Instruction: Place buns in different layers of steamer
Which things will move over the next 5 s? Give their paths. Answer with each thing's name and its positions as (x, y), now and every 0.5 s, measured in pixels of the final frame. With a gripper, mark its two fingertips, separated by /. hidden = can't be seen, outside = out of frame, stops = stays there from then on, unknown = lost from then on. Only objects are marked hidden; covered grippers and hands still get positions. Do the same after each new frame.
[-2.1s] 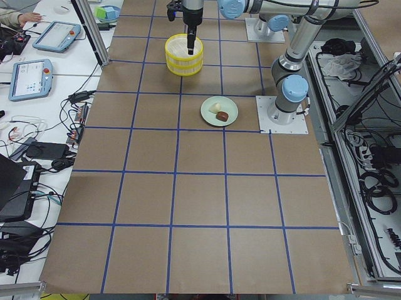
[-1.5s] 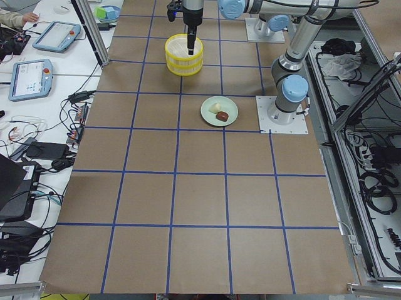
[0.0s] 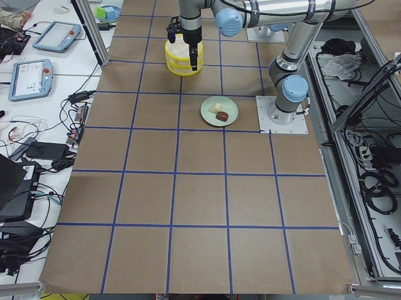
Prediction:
pale cream bun: (215, 108) (215, 108) (215, 108) (215, 108) (215, 108) (215, 108) (215, 108) (215, 108) (214, 107) (211, 104) (199, 90)
yellow steamer layer: (184, 51) (184, 51) (184, 51) (184, 51) (184, 51) (184, 51) (186, 45) (188, 38) (191, 26) (196, 6) (197, 4)
robot's left gripper: (195, 70)/(195, 58) (200, 79)/(201, 66) (204, 90)/(205, 76) (209, 99)/(210, 86) (208, 107)/(210, 95) (210, 110)/(212, 98) (213, 111)/(215, 100) (215, 113)/(217, 102) (213, 111)/(214, 105) (210, 105)/(210, 104) (201, 92)/(201, 91)
robot's right gripper: outside outside outside (184, 15)/(185, 7) (183, 32)/(184, 24) (184, 37)/(185, 31) (185, 38)/(186, 34) (188, 33)/(188, 32) (193, 12)/(194, 11) outside outside

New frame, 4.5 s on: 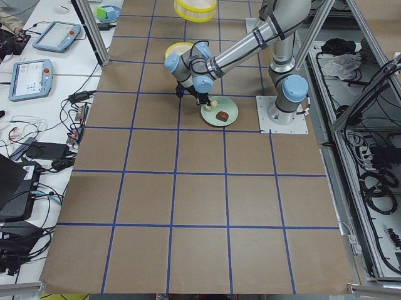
pale cream bun: (211, 105) (199, 91) (188, 76) (178, 61) hidden hidden hidden hidden (180, 58) hidden hidden
yellow steamer layer: (195, 6) (197, 4) (197, 2) (197, 2) (202, 4) (207, 5) (201, 10) (195, 16) (189, 22) (186, 32) (182, 42)
robot's left gripper: (210, 105)/(210, 104) (201, 93)/(201, 92) (185, 78)/(185, 77) (176, 62)/(176, 61) (173, 52)/(173, 52) (176, 51)/(176, 50) (178, 53)/(177, 43) (172, 61)/(170, 46) (173, 75)/(174, 61) (185, 86)/(186, 73) (202, 104)/(204, 90)
robot's right gripper: outside outside outside outside outside outside outside outside (192, 8)/(192, 7) (185, 28)/(185, 27) (184, 32)/(184, 31)

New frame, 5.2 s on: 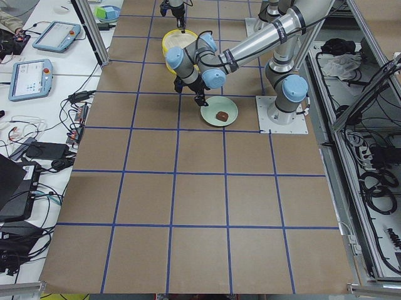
brown bun: (222, 116) (222, 116) (222, 116) (222, 116) (222, 116) (222, 116) (222, 116) (218, 113) (210, 108) (198, 90) (188, 68)
robot's left gripper: (208, 105)/(209, 91) (215, 111)/(217, 97) (217, 117)/(219, 103) (218, 119)/(219, 105) (220, 120)/(221, 107) (221, 120)/(222, 109) (222, 120)/(223, 110) (223, 118)/(223, 116) (212, 110)/(212, 109) (199, 94)/(199, 93) (189, 67)/(188, 66)
robot's right gripper: (184, 33)/(184, 32) (185, 34)/(185, 33) (186, 35)/(186, 34) (186, 35)/(186, 34) (186, 36)/(186, 35) (185, 35)/(185, 34) (185, 36)/(185, 35) (186, 37)/(186, 36) (187, 37)/(187, 36) (185, 33)/(186, 27) (188, 8)/outside

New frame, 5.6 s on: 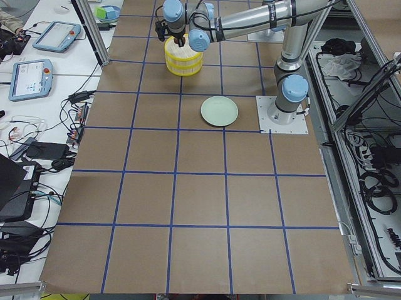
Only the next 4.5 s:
brown bun: (180, 41) (182, 46) (185, 51) (187, 56) stops
robot's left gripper: (181, 42)/(181, 40) (179, 39)/(179, 37) (180, 43)/(178, 32) (181, 44)/(178, 28) (179, 51)/(177, 36) (177, 55)/(177, 42) (183, 53)/(183, 40) (191, 49)/(191, 36) (195, 50)/(195, 37) (196, 51)/(196, 38)

